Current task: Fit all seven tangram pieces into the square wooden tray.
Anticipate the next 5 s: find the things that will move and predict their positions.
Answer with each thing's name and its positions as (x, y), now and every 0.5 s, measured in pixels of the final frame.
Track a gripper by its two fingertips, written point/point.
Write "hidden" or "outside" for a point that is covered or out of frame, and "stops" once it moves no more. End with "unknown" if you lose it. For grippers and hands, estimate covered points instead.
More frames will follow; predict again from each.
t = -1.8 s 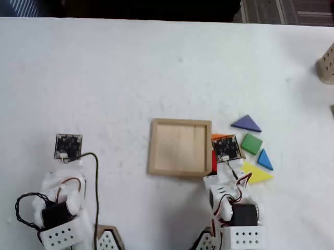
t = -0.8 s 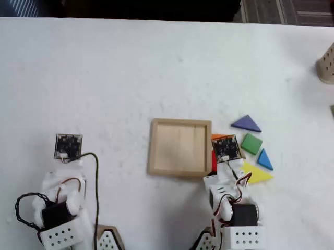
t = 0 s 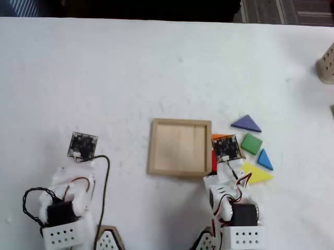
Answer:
square wooden tray: (180, 148) (180, 148) (180, 148) (180, 148) (180, 148) (180, 148) (180, 148) (170, 143) (157, 136) (160, 139) (164, 142)
left gripper: (82, 174)/(87, 175) (79, 171)/(84, 172) (97, 151)/(109, 154) (114, 132)/(134, 136) (130, 129)/(150, 133) (140, 131)/(159, 135) (142, 133)/(160, 136) (130, 133)/(148, 133) (117, 133)/(136, 133) (126, 134)/(145, 137) (123, 131)/(147, 132)

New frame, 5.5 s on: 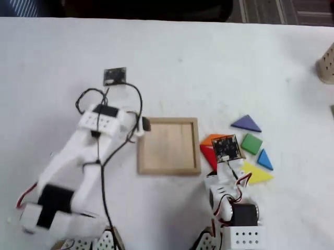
square wooden tray: (169, 146) (166, 143) (162, 140) (166, 141) (176, 145) (182, 148) stops
large red triangle: (217, 160) (217, 160) (217, 160) (217, 160) hidden hidden hidden (226, 166) stops
orange parallelogram: (217, 140) (217, 140) (217, 140) (219, 139) (225, 137) (229, 136) stops
left gripper: (121, 128)/(149, 127) (117, 130)/(142, 128) (114, 125)/(140, 122) (126, 124)/(152, 125) (134, 120)/(160, 123) (128, 121)/(155, 127) (106, 122)/(135, 123) (106, 122)/(120, 123) (105, 122)/(117, 123) (104, 122)/(114, 123) (103, 122)/(114, 123)
right gripper: (223, 176)/(229, 174) (223, 176)/(229, 174) (223, 176)/(229, 174) (223, 176)/(229, 174) (223, 176)/(229, 174) (223, 176)/(229, 174) (223, 176)/(229, 174) (213, 177)/(219, 175) (225, 171)/(231, 170) (237, 166)/(243, 165) (239, 153)/(245, 152)

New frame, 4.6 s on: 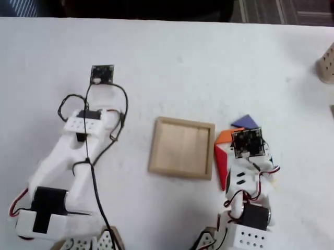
purple triangle: (247, 124) hidden hidden hidden hidden hidden hidden hidden hidden hidden (257, 143)
green square: hidden hidden hidden hidden hidden (252, 144) (252, 144) (252, 144) (258, 151) (259, 156) (262, 161)
small blue triangle: hidden hidden hidden hidden hidden (265, 160) (265, 160) hidden hidden (270, 169) (273, 169)
orange parallelogram: (229, 136) (229, 136) (229, 136) (229, 136) (229, 136) (229, 136) (229, 136) (229, 136) (230, 143) (231, 147) (231, 147)
small brown triangle: hidden hidden hidden (237, 151) (237, 151) (237, 151) (237, 151) (237, 151) (241, 156) (242, 159) (243, 159)
right gripper: (240, 165)/(245, 164) (239, 150)/(245, 149) (239, 136)/(246, 135) (238, 124)/(246, 123) (238, 126)/(250, 122) (238, 127)/(253, 122) (237, 127)/(255, 119) (239, 127)/(257, 118) (247, 134)/(259, 126) (249, 139)/(258, 132) (245, 140)/(261, 132)

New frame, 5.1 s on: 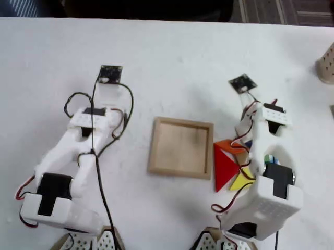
purple triangle: (257, 143) (266, 147) (275, 151) (275, 151) (275, 151) (275, 151) hidden hidden hidden hidden hidden
right gripper: (244, 141)/(262, 132) (259, 142)/(278, 136) (275, 144)/(293, 140) (278, 156)/(296, 151) (278, 161)/(297, 155) (274, 163)/(293, 157) (270, 161)/(288, 154) (266, 158)/(284, 151) (261, 158)/(280, 149) (252, 162)/(279, 153) (249, 164)/(279, 156)

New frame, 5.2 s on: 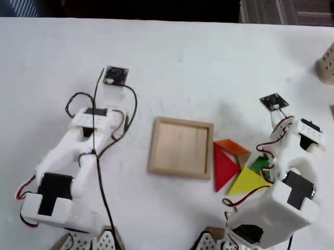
right gripper: (249, 165)/(280, 156) (257, 165)/(282, 156) (265, 165)/(283, 156) (272, 165)/(286, 156) (275, 164)/(288, 155) (276, 162)/(288, 154) (276, 159)/(290, 151) (274, 156)/(288, 149) (255, 149)/(270, 141) (215, 144)/(230, 136) (190, 145)/(205, 137)

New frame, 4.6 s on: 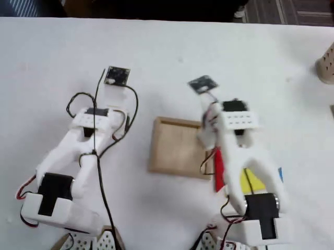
purple triangle: hidden hidden hidden (190, 141) (188, 142) (186, 144) (183, 145) (182, 146) (177, 145) (177, 145) hidden
right gripper: (206, 144)/(220, 136) (186, 145)/(202, 137) (181, 147)/(198, 138) (193, 144)/(212, 136) (192, 148)/(211, 140) (187, 154)/(205, 145) (182, 160)/(200, 151) (182, 166)/(197, 157) (178, 154)/(195, 146) (177, 157)/(193, 150) (169, 145)/(185, 139)

